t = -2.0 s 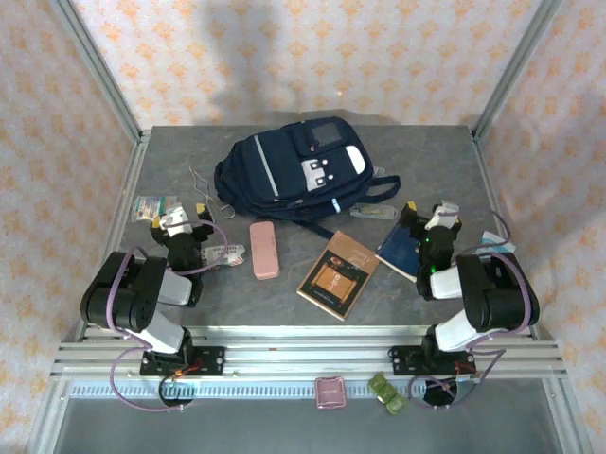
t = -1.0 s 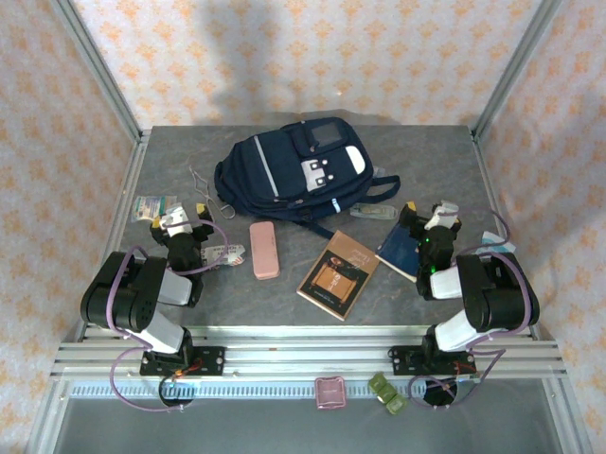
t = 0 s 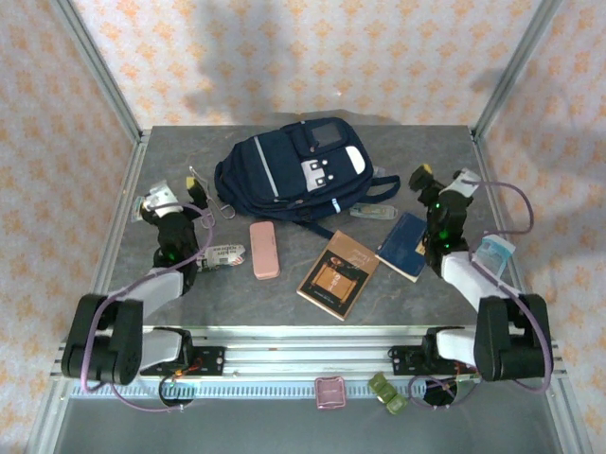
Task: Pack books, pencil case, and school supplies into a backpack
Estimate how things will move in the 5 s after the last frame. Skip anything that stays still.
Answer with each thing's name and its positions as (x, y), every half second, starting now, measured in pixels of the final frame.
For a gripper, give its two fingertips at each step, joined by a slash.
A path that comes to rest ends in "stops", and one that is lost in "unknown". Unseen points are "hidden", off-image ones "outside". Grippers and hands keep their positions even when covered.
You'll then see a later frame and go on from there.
navy backpack: (294, 169) (293, 168) (291, 167) (289, 160) (303, 162) (303, 162) (303, 161) (303, 161) (303, 161) (303, 161) (308, 164)
left gripper: (144, 198)/(189, 177) (189, 202)/(216, 190) (233, 206)/(243, 203) (270, 208)/(267, 213) (305, 209)/(308, 219) (316, 190)/(319, 202) (312, 187)/(315, 198) (310, 185)/(312, 195) (312, 183)/(314, 192) (312, 176)/(313, 182) (303, 187)/(304, 191)
right gripper: (426, 164)/(468, 180) (392, 171)/(420, 183) (358, 178)/(372, 186) (329, 167)/(331, 172) (338, 143)/(340, 148) (336, 146)/(338, 150) (335, 146)/(337, 150) (334, 146)/(336, 151) (334, 147)/(336, 151) (333, 147)/(335, 152) (340, 156)/(343, 161)

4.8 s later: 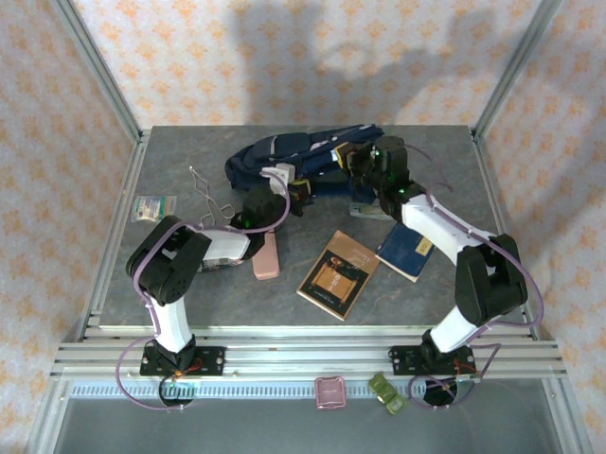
navy backpack: (303, 162) (314, 168) (321, 170) (328, 172) (324, 171) (312, 168) (301, 165) (307, 169) (313, 173) stops
left gripper: (309, 181)/(310, 185) (294, 196)/(294, 201) (307, 208)/(308, 212) (320, 220)/(321, 223) (312, 222)/(314, 225) (290, 217)/(292, 220) (268, 212)/(270, 215) (302, 219)/(304, 222) (332, 227)/(334, 230) (323, 230)/(325, 233) (292, 220)/(294, 223)
right gripper: (333, 149)/(335, 153) (351, 167)/(354, 172) (350, 182)/(356, 194) (349, 197)/(358, 216) (341, 195)/(351, 213) (329, 181)/(337, 194) (317, 167)/(323, 174) (340, 185)/(349, 200) (353, 199)/(364, 220) (344, 202)/(350, 213) (345, 199)/(349, 204)

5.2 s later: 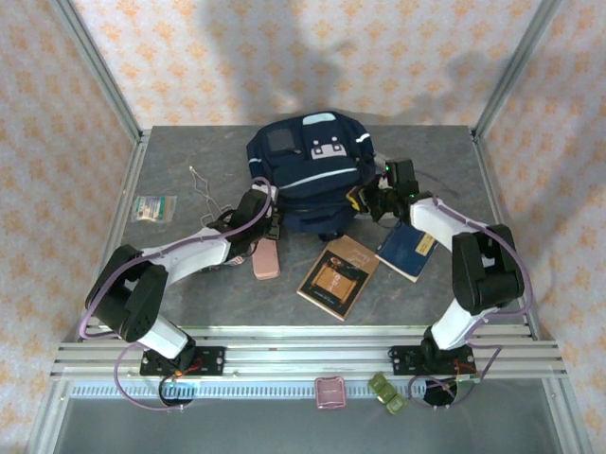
navy backpack: (312, 172) (304, 173) (305, 173) (301, 171) (297, 169) (292, 170) stops
left gripper: (278, 215)/(280, 218) (311, 227)/(313, 230) (318, 226)/(320, 228) (305, 224)/(307, 226) (273, 207)/(274, 210) (258, 199)/(260, 202) (249, 197)/(254, 202) (304, 231)/(304, 240) (325, 270)/(322, 278) (326, 268)/(323, 276) (327, 266)/(323, 274)
right gripper: (347, 195)/(350, 201) (352, 171)/(366, 193) (350, 202)/(362, 222) (337, 207)/(342, 215) (330, 202)/(333, 206) (317, 198)/(320, 202) (309, 192)/(320, 203) (339, 200)/(347, 210) (362, 263)/(375, 274) (361, 273)/(375, 286) (357, 273)/(368, 285)

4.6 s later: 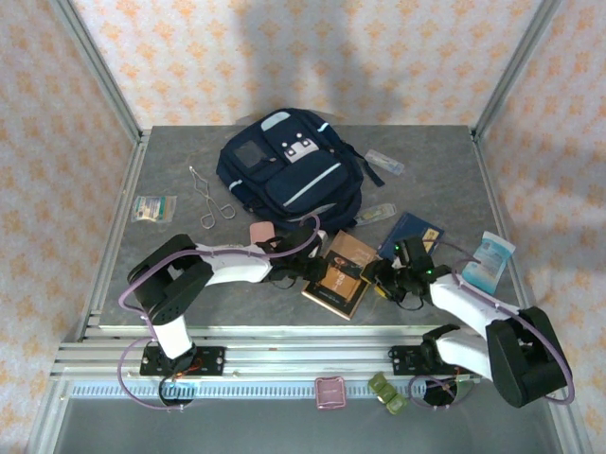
brown and black book: (342, 274) (343, 268) (343, 255) (335, 198) (313, 187) (306, 191) (301, 182) (307, 159) (338, 162) (392, 164) (393, 167)
left gripper: (327, 268)/(323, 275) (327, 266)/(323, 273) (325, 254)/(321, 262) (304, 187)/(303, 199) (295, 186)/(294, 194) (295, 188)/(293, 193) (291, 182)/(291, 186) (292, 159)/(292, 166) (304, 164)/(306, 176) (328, 178)/(324, 190) (342, 192)/(334, 201)
right gripper: (361, 275)/(375, 288) (356, 273)/(366, 284) (351, 263)/(357, 272) (344, 207)/(346, 213) (327, 199)/(329, 202) (321, 198)/(323, 202) (318, 188)/(320, 192) (317, 186)/(320, 190) (345, 183)/(348, 187) (391, 184)/(394, 188) (392, 186)/(395, 190)

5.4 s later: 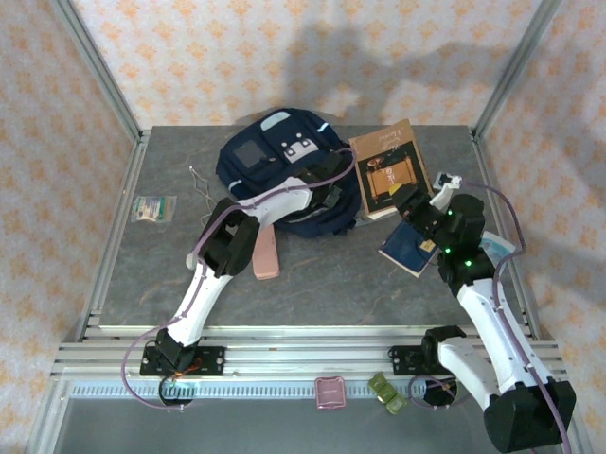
brown and black book: (390, 169) (396, 178) (379, 199) hidden hidden hidden hidden hidden hidden hidden hidden
left gripper: (336, 196)/(329, 206) (336, 196)/(333, 201) (331, 145)/(329, 149) (328, 146)/(326, 150) (325, 147)/(323, 151) (323, 150)/(321, 154) (323, 157)/(321, 161) (320, 156)/(318, 161) (320, 168)/(317, 174) (320, 180)/(315, 187) (345, 217)/(341, 228)
right gripper: (389, 187)/(392, 191) (393, 197)/(396, 201) (379, 212)/(382, 216) (352, 194)/(355, 198) (326, 177)/(329, 181) (307, 164)/(311, 171) (315, 171)/(320, 184) (312, 171)/(317, 179) (345, 184)/(349, 191) (378, 198)/(382, 203) (382, 242)/(385, 247)

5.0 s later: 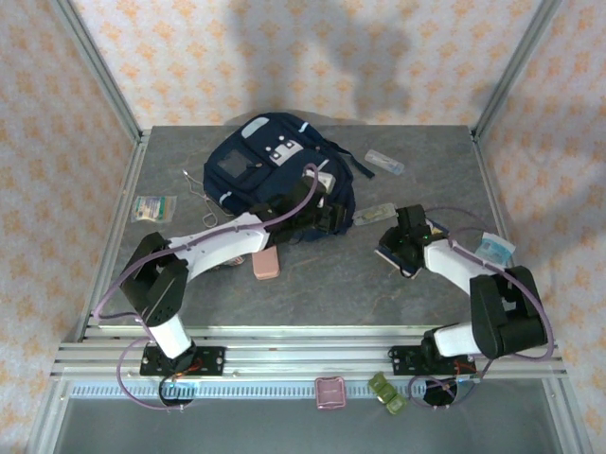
blue book with yellow label: (412, 244) (387, 258) (387, 258) (385, 253) (386, 254) (391, 250) (380, 218) (343, 147) (350, 134) (353, 134) (382, 148)
left gripper: (345, 217)/(341, 228) (362, 244)/(358, 253) (378, 254)/(373, 263) (379, 251)/(374, 259) (371, 251)/(368, 260) (376, 247)/(374, 255) (367, 225)/(366, 231) (334, 168)/(335, 173) (341, 162)/(341, 166) (344, 163)/(344, 168) (346, 168)/(344, 180)
right gripper: (382, 242)/(385, 247) (370, 245)/(374, 250) (393, 263)/(396, 267) (391, 259)/(394, 263) (392, 259)/(395, 263) (394, 257)/(397, 262) (390, 240)/(391, 246) (377, 202)/(375, 210) (363, 179)/(360, 190) (358, 161)/(357, 168) (381, 168)/(381, 174)

